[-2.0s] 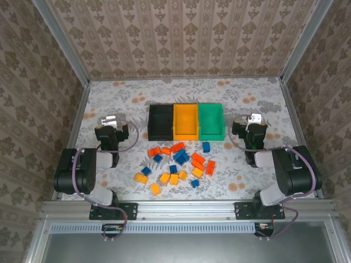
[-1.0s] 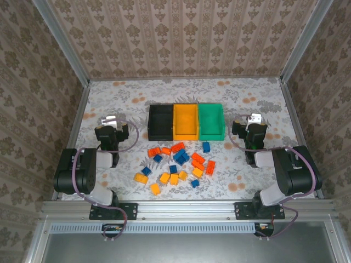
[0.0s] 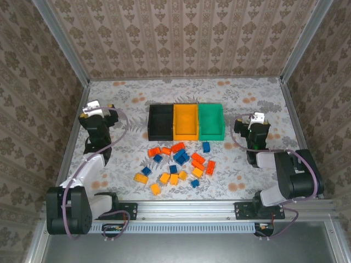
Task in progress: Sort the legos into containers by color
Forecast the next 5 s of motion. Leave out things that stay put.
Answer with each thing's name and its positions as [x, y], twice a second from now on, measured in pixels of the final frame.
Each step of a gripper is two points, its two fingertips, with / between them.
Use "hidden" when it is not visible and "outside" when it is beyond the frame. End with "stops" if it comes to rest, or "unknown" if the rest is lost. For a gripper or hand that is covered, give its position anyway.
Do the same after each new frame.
blue lego brick: [206, 147] [206, 147] hidden hidden hidden hidden hidden hidden [206, 122] stops
robot's left gripper: [87, 113]/[107, 106] [80, 124]/[92, 109] [93, 119]/[100, 105] [129, 132]/[143, 125] [133, 144]/[149, 138] [133, 145]/[148, 140] [133, 146]/[149, 141] [133, 149]/[149, 143] [133, 150]/[149, 144] [142, 156]/[159, 155] [140, 166]/[156, 167]
robot's right gripper: [241, 119]/[260, 122] [258, 106]/[276, 117] [237, 120]/[253, 131] [211, 150]/[227, 152] [201, 148]/[213, 148] [203, 148]/[211, 148] [204, 142]/[210, 142] [208, 120]/[214, 121] [204, 117]/[216, 119] [194, 138]/[209, 137] [200, 141]/[215, 142]

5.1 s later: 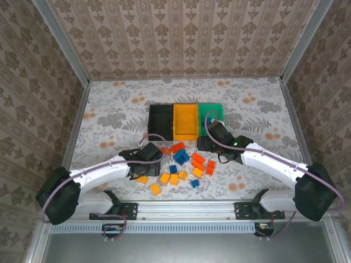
robot's left gripper: [140, 167]/[155, 169] [143, 170]/[153, 171] [147, 167]/[155, 168] [189, 126]/[196, 128] [204, 115]/[215, 118] [184, 109]/[203, 113] [153, 144]/[172, 146] [147, 147]/[166, 147] [146, 147]/[165, 147] [146, 147]/[165, 147] [145, 149]/[164, 149]
robot's right gripper: [201, 142]/[216, 142] [203, 140]/[218, 140] [207, 138]/[222, 140] [223, 140]/[238, 144] [226, 142]/[242, 146] [211, 152]/[227, 153] [195, 163]/[204, 160] [193, 163]/[199, 161] [197, 164]/[204, 162] [199, 158]/[203, 156] [189, 123]/[193, 122]

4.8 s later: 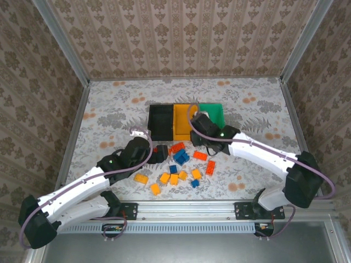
orange lego brick: [210, 168] [210, 168] [210, 168] [210, 168] [212, 169] hidden [186, 122] [188, 128] [189, 131] stops
robot's left gripper: [145, 148]/[164, 148] [144, 151]/[163, 150] [142, 152]/[161, 151] [141, 152]/[160, 152] [141, 154]/[159, 153] [139, 154]/[158, 152] [136, 158]/[154, 156] [131, 163]/[150, 160] [142, 179]/[159, 179] [148, 189]/[163, 192] [153, 186]/[161, 188]
robot's right gripper: [195, 135]/[199, 135] [185, 117]/[190, 116] [185, 119]/[200, 118] [207, 161]/[223, 163] [210, 168]/[218, 168] [199, 141]/[205, 141] [183, 117]/[190, 117] [179, 116]/[194, 116] [190, 129]/[204, 130] [197, 128]/[212, 129] [199, 126]/[214, 128]

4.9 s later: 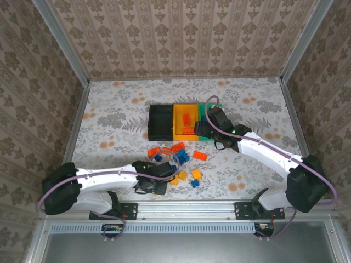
yellow lego brick: [155, 190] [147, 203] [142, 211] [142, 211] [142, 212] [151, 204] hidden hidden hidden hidden [165, 120]
robot's left gripper: [152, 186]/[161, 188] [150, 180]/[165, 182] [139, 193]/[157, 197] [134, 204]/[151, 206] [136, 210]/[148, 211] [145, 203]/[152, 205] [151, 182]/[157, 183] [154, 165]/[159, 166] [157, 130]/[162, 130] [155, 115]/[169, 114] [154, 119]/[174, 118]
robot's right gripper: [199, 127]/[214, 128] [199, 126]/[214, 128] [199, 132]/[213, 133] [200, 131]/[215, 133] [200, 131]/[215, 133] [201, 131]/[216, 133] [201, 131]/[216, 133] [201, 131]/[217, 132] [203, 130]/[218, 132] [203, 131]/[219, 133] [195, 143]/[211, 143]

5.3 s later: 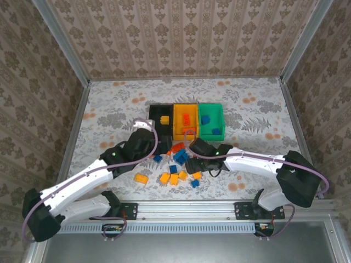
yellow lego brick: [196, 174] hidden hidden hidden [159, 130] stops
robot's left gripper: [148, 138]/[168, 138] [140, 146]/[159, 144] [135, 151]/[155, 149] [134, 155]/[153, 151] [140, 158]/[159, 156] [158, 169]/[172, 172] [155, 176]/[168, 179] [158, 177]/[171, 182] [162, 176]/[168, 179] [154, 140]/[160, 140] [156, 120]/[162, 120]
robot's right gripper: [190, 167]/[204, 163] [195, 173]/[202, 171] [179, 142]/[184, 141] [159, 118]/[168, 116] [166, 119]/[181, 117] [188, 139]/[203, 137] [189, 138]/[204, 137] [190, 136]/[206, 136] [192, 135]/[208, 135] [195, 134]/[210, 135] [196, 135]/[212, 136]

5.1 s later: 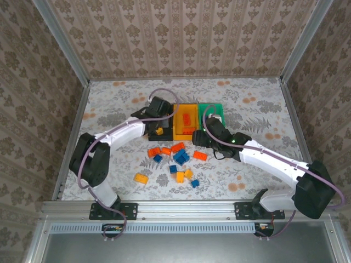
yellow lego brick: [180, 177] [180, 177] hidden hidden hidden hidden hidden hidden hidden [157, 118] [157, 118]
yellow lego brick: [188, 174] [188, 174] hidden hidden hidden hidden hidden [189, 165] stops
robot's left gripper: [156, 119]/[164, 119] [156, 112]/[176, 112] [148, 148]/[167, 149] [137, 156]/[155, 154] [136, 156]/[154, 154] [136, 157]/[154, 155] [139, 157]/[157, 155] [137, 159]/[156, 156] [138, 160]/[156, 158] [152, 162]/[168, 163] [168, 166]/[179, 169]
robot's right gripper: [196, 136]/[212, 136] [195, 140]/[211, 140] [186, 164]/[199, 160] [177, 181]/[190, 174] [175, 183]/[188, 176] [182, 177]/[189, 174] [184, 160]/[190, 158] [158, 122]/[164, 121] [151, 117]/[165, 115] [176, 129]/[191, 128] [192, 132]/[207, 132]

